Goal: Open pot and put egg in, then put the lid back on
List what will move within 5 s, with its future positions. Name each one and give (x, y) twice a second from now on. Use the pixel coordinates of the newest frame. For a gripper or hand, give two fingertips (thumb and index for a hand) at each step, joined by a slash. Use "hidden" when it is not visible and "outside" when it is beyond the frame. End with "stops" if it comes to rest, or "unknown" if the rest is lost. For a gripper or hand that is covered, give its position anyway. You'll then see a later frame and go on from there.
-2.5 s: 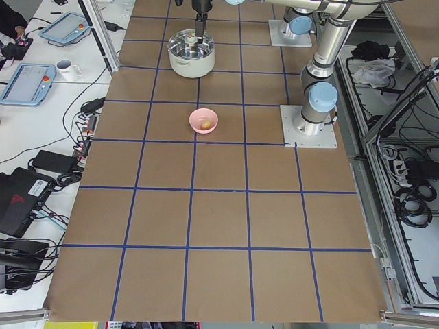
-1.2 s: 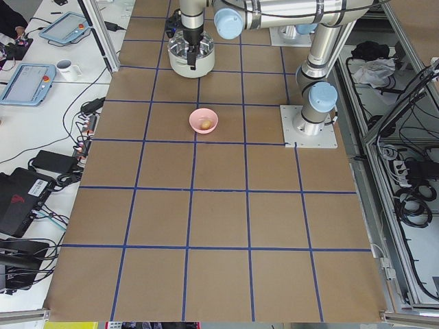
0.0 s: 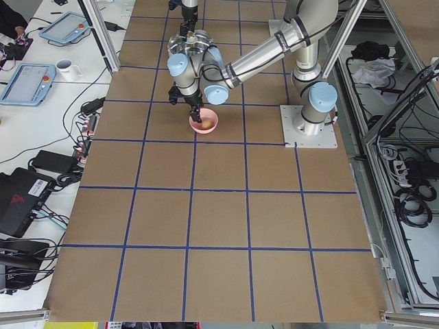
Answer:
brown egg: (206, 125) (206, 124) (206, 123) (207, 123) (207, 123) (207, 122) (200, 95) (193, 68) (190, 51) hidden hidden
glass pot lid: (191, 43) (191, 35) (191, 26) hidden hidden hidden hidden hidden hidden hidden hidden
robot's left gripper: (200, 122)/(202, 107) (203, 125)/(205, 110) (205, 128)/(206, 113) (206, 129)/(207, 116) (207, 130)/(208, 118) (207, 128)/(207, 120) (202, 121)/(203, 113) (190, 83)/(190, 75) (189, 52)/(190, 45) (191, 53)/(192, 46) (193, 58)/(193, 52)
robot's right gripper: (185, 40)/(192, 31) (186, 38)/(190, 33) (186, 21)/(189, 16) outside outside outside stops

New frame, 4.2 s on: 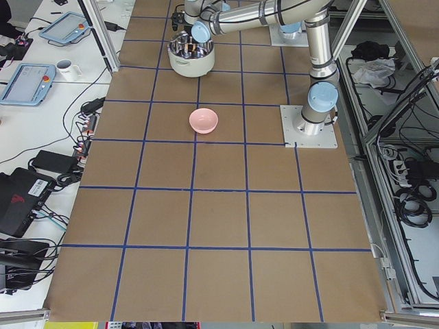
glass pot lid: hidden hidden hidden hidden hidden hidden hidden (189, 10) (190, 25) (191, 39) (191, 42)
operator's hand: outside outside outside outside outside outside outside (14, 36)/(8, 38) (18, 35)/(14, 37) (22, 33)/(19, 37) (23, 33)/(20, 36)
robot's left gripper: (190, 52)/(191, 44) (192, 55)/(193, 48) (193, 60)/(193, 53) (193, 61)/(193, 55) (192, 58)/(193, 47) (195, 44)/(195, 31) (204, 34)/(204, 21) (210, 38)/(211, 26) stops
robot's right gripper: outside outside outside outside outside outside outside (187, 2)/outside (182, 21)/(185, 16) (187, 34)/(190, 29) (186, 35)/(189, 30)

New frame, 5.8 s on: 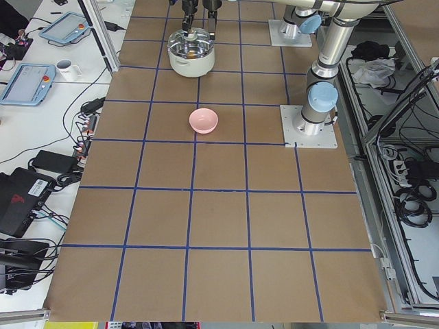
robot's left gripper: (213, 40)/(214, 28) (213, 40)/(214, 28) (212, 40)/(213, 28) (212, 40)/(213, 28) (212, 40)/(213, 28) (209, 40)/(210, 27) (202, 44)/(202, 30) stops
robot's right gripper: (186, 35)/(189, 30) (186, 35)/(189, 30) (185, 35)/(190, 27) (189, 14)/(192, 5) outside stops

